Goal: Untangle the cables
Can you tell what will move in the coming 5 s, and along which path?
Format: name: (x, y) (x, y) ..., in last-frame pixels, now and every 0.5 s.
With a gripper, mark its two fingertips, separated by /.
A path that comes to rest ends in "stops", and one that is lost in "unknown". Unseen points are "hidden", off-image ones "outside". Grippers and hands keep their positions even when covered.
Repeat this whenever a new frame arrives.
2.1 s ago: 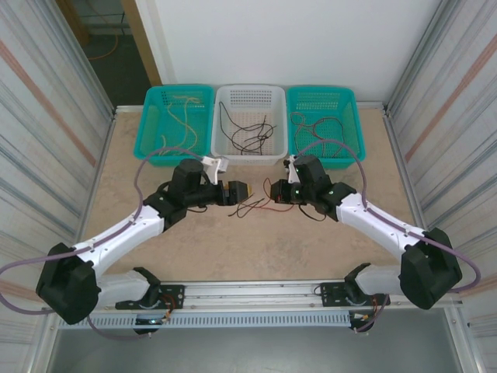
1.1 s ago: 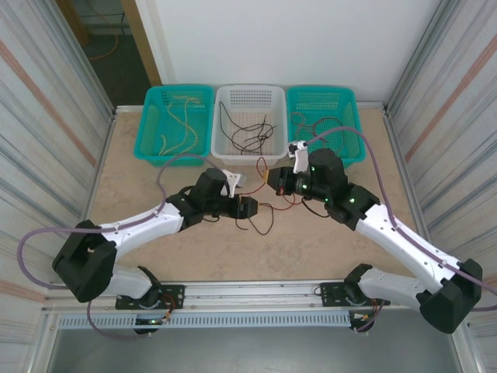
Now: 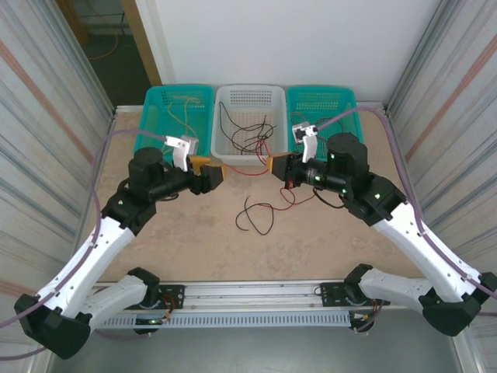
black cable: (255, 217) (255, 217) (255, 217) (255, 217) (255, 217) (255, 217) (255, 217) (255, 216) (255, 215) (257, 221) (260, 228)
red cable: (252, 161) (251, 161) (278, 127) (311, 107) (315, 132) (316, 142) stops
red cable: (294, 194) (294, 194) (294, 194) (294, 194) (294, 194) (293, 196) (292, 198) (290, 201) (288, 204) (271, 194) (250, 181)
robot's left gripper: (212, 162)/(226, 169) (221, 159)/(233, 168) (231, 186)/(244, 188) (231, 188)/(244, 190) (229, 190)/(243, 192) (227, 191)/(241, 193) (224, 191)/(238, 193) (222, 198)/(236, 199) (222, 198)/(236, 199) (213, 182)/(228, 184) (225, 177)/(236, 179)
robot's right gripper: (268, 160)/(268, 160) (260, 166)/(261, 166) (294, 120)/(295, 120) (333, 91)/(334, 91) (334, 89)/(344, 94) (296, 146)/(314, 148) (287, 200)/(302, 199) (279, 198)/(293, 196) (283, 197)/(284, 197) (266, 183)/(266, 183) (254, 167)/(254, 167)

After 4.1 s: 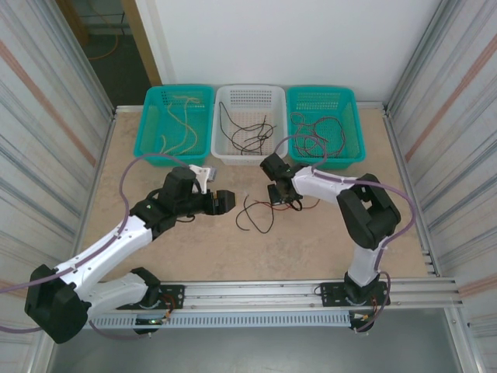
black cable: (255, 215) (257, 222) (260, 229) stops
red cable: (287, 204) (267, 191) (246, 178) (238, 165) (235, 163) (236, 160) (256, 141) (311, 122) (320, 136) (319, 140) (319, 140)
robot's left gripper: (221, 198)/(236, 199) (212, 180)/(227, 182) (230, 177)/(241, 180) (242, 176)/(247, 179) (216, 169)/(217, 169) (201, 167)/(202, 166) (200, 172)/(210, 171) (203, 180)/(216, 179) (196, 186)/(215, 185) (210, 198)/(225, 197) (237, 212)/(247, 213)
robot's right gripper: (282, 197)/(282, 196) (262, 181)/(263, 181) (252, 165)/(252, 165) (241, 158)/(242, 157) (242, 155)/(242, 154) (244, 159)/(244, 159) (261, 143)/(262, 143) (325, 93)/(326, 94) (330, 85)/(334, 87) (316, 100)/(327, 107) (295, 174)/(308, 176)

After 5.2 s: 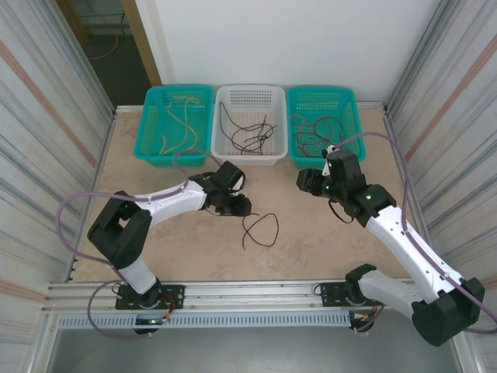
black cable: (260, 229) (260, 229) (258, 215) (255, 201) (253, 186) (251, 184) (251, 180) (255, 166) (261, 133) (265, 100) (257, 121)
robot's left gripper: (240, 212)/(248, 212) (242, 220)/(249, 222) (246, 222)/(247, 222) (250, 206)/(250, 206) (235, 165)/(235, 165) (235, 164)/(236, 164) (235, 160)/(236, 160) (225, 169)/(234, 171) (231, 183)/(239, 185) (215, 188)/(227, 190) (209, 191)/(223, 194)
robot's right gripper: (301, 177)/(314, 179) (300, 176)/(313, 178) (304, 172)/(317, 175) (294, 175)/(306, 177) (258, 190)/(270, 186) (241, 193)/(253, 187) (246, 188)/(247, 188) (248, 173)/(249, 173) (245, 138)/(246, 138) (252, 94)/(253, 94) (250, 89)/(251, 89)

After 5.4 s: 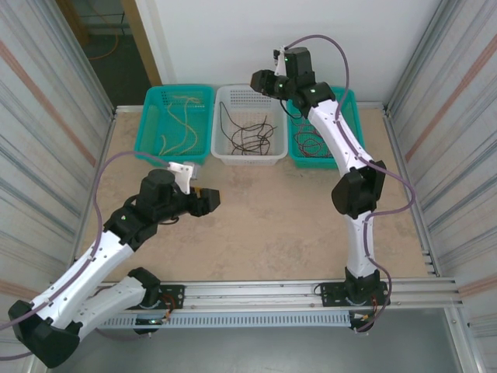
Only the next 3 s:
robot's left gripper: (207, 191)/(221, 194) (186, 182)/(211, 186) (148, 180)/(179, 177) (132, 189)/(159, 182) (147, 177)/(173, 175) stops
robot's right gripper: (252, 81)/(261, 84) (262, 116)/(281, 118) (306, 169)/(334, 171) (353, 178)/(380, 190) (343, 178)/(370, 185) (336, 172)/(362, 176) (335, 171)/(360, 175)

